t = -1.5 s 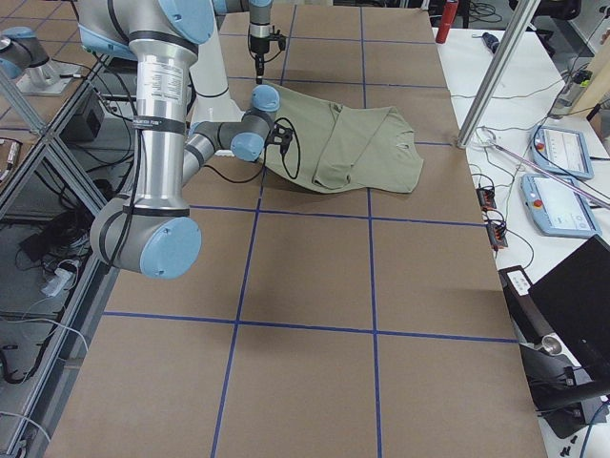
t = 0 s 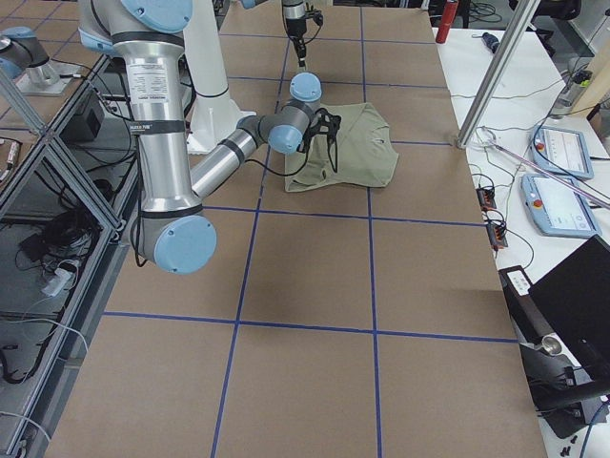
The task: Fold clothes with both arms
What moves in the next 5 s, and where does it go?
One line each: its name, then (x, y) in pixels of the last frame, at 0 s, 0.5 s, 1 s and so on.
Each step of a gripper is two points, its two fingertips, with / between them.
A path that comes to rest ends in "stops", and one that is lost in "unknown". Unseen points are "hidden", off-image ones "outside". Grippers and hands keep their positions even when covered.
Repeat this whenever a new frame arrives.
olive green shirt: (337, 144) (341, 143) (345, 142) (349, 141) stops
robot's left gripper: (302, 67)/(302, 67) (323, 65)/(324, 65) (350, 74)/(350, 74) (365, 86)/(365, 87) (367, 89)/(367, 90) (367, 90)/(367, 90) (365, 89)/(368, 92) (362, 84)/(371, 91) stops
robot's right gripper: (307, 147)/(307, 148) (345, 142)/(345, 143) (367, 150)/(367, 151) (378, 160)/(377, 160) (382, 166)/(381, 166) (382, 165)/(382, 166) (381, 164)/(379, 167) (381, 156)/(375, 171) (355, 160)/(347, 179) (330, 170)/(324, 189) (326, 173)/(320, 192)

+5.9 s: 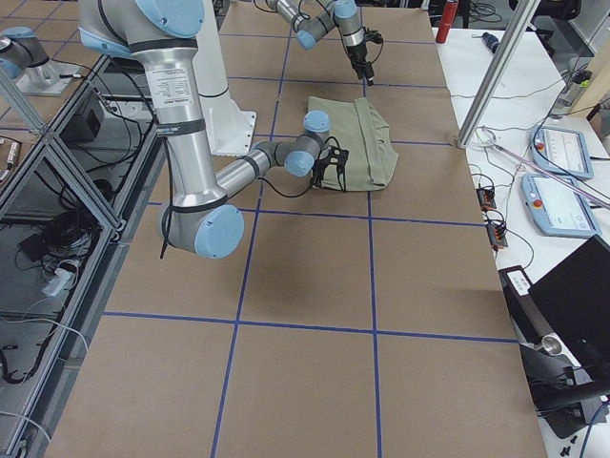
olive green shirt: (350, 144) (346, 148) (322, 160) (300, 170) (289, 174) stops
robot's left gripper: (361, 80)/(370, 87) (361, 79)/(370, 85) (360, 78)/(369, 84) (357, 79)/(365, 84) (351, 82)/(359, 88) (317, 100)/(323, 106) (280, 116)/(287, 124) (283, 118)/(290, 126) (289, 118)/(296, 125) (291, 121)/(298, 129) (294, 124)/(298, 129)
robot's right gripper: (320, 181)/(318, 187) (313, 184)/(312, 185) (272, 184)/(272, 185) (229, 189)/(228, 191) (237, 173)/(232, 187) (278, 146)/(270, 167) (297, 137)/(288, 159) stops

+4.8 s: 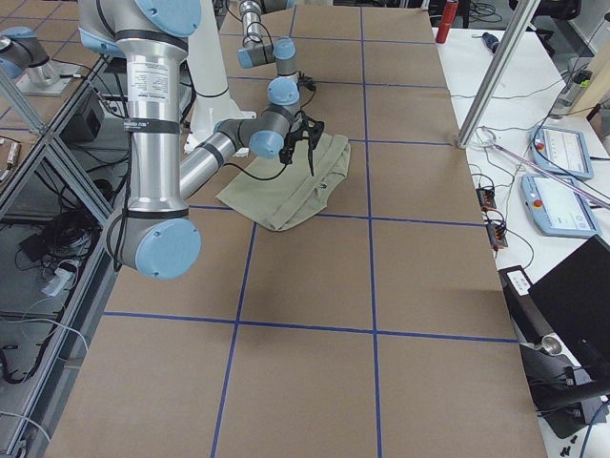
olive green shirt: (289, 174) (295, 169) (303, 164) (325, 155) (344, 147) (350, 147) (355, 148) stops
robot's left gripper: (292, 123)/(298, 129) (302, 124)/(302, 125) (325, 115)/(325, 115) (359, 111)/(360, 111) (388, 112)/(389, 113) (404, 119)/(405, 119) (408, 118)/(410, 121) (414, 100)/(417, 109) (394, 81)/(395, 89) (372, 66)/(372, 73) (367, 65)/(367, 73)
robot's right gripper: (299, 141)/(290, 162) (300, 141)/(290, 162) (304, 139)/(295, 161) (310, 132)/(300, 154) (314, 128)/(305, 150) (317, 130)/(307, 152) (319, 133)/(310, 154) (328, 135)/(319, 156) (325, 137)/(321, 155) (314, 141)/(313, 156) (304, 146)/(304, 158)

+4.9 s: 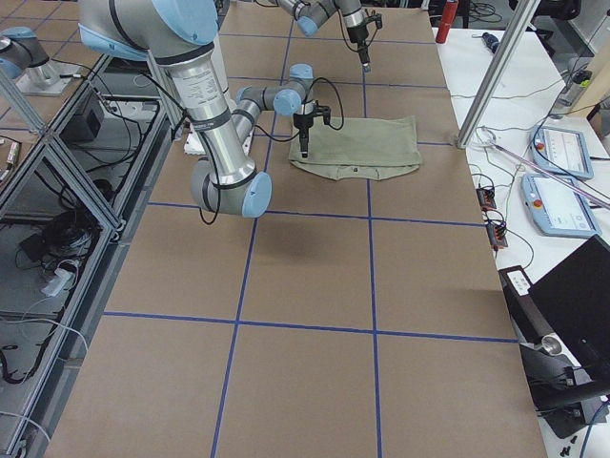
robot's right gripper: (304, 145)/(305, 157) (302, 149)/(302, 161) (300, 153)/(301, 164) (301, 156)/(302, 167) (306, 164)/(308, 175) (306, 175)/(308, 186) (320, 159)/(324, 171) (342, 150)/(347, 162) (357, 152)/(362, 163) stops

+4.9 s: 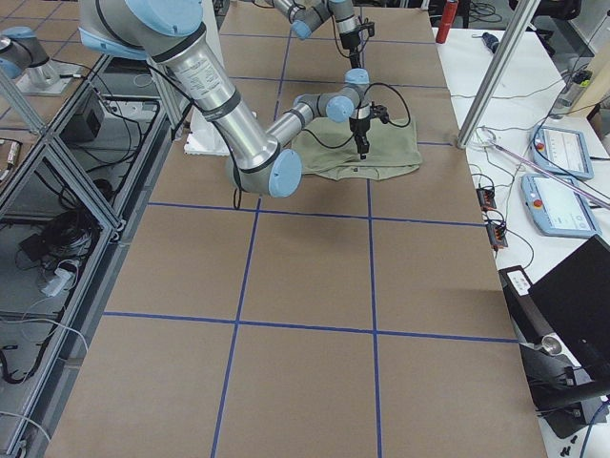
robot's right gripper: (360, 153)/(363, 159) (358, 156)/(361, 160) (358, 158)/(360, 160) (360, 159)/(360, 159) (362, 170)/(362, 170) (359, 175)/(359, 175) (360, 176)/(361, 177) (366, 174)/(370, 182) (376, 157)/(383, 171) (383, 161)/(391, 174) (382, 168)/(390, 181)

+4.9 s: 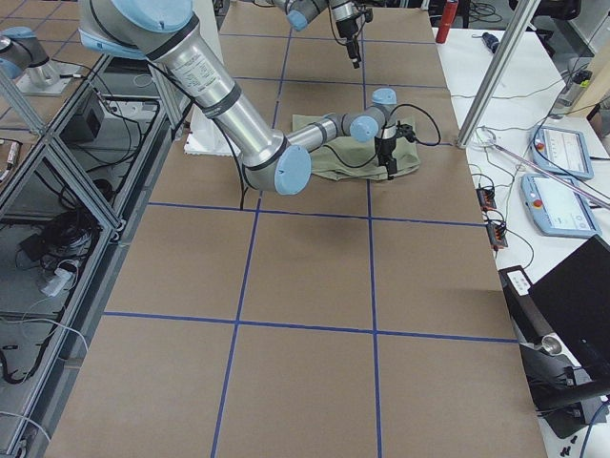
robot's right gripper: (381, 167)/(390, 180) (386, 171)/(395, 184) (394, 184)/(403, 198) (401, 174)/(410, 188) (400, 150)/(408, 163) (400, 154)/(404, 160) (402, 158)/(404, 161) (404, 160)/(404, 160) (414, 161)/(414, 161) (417, 173)/(417, 173) (414, 168)/(423, 177)

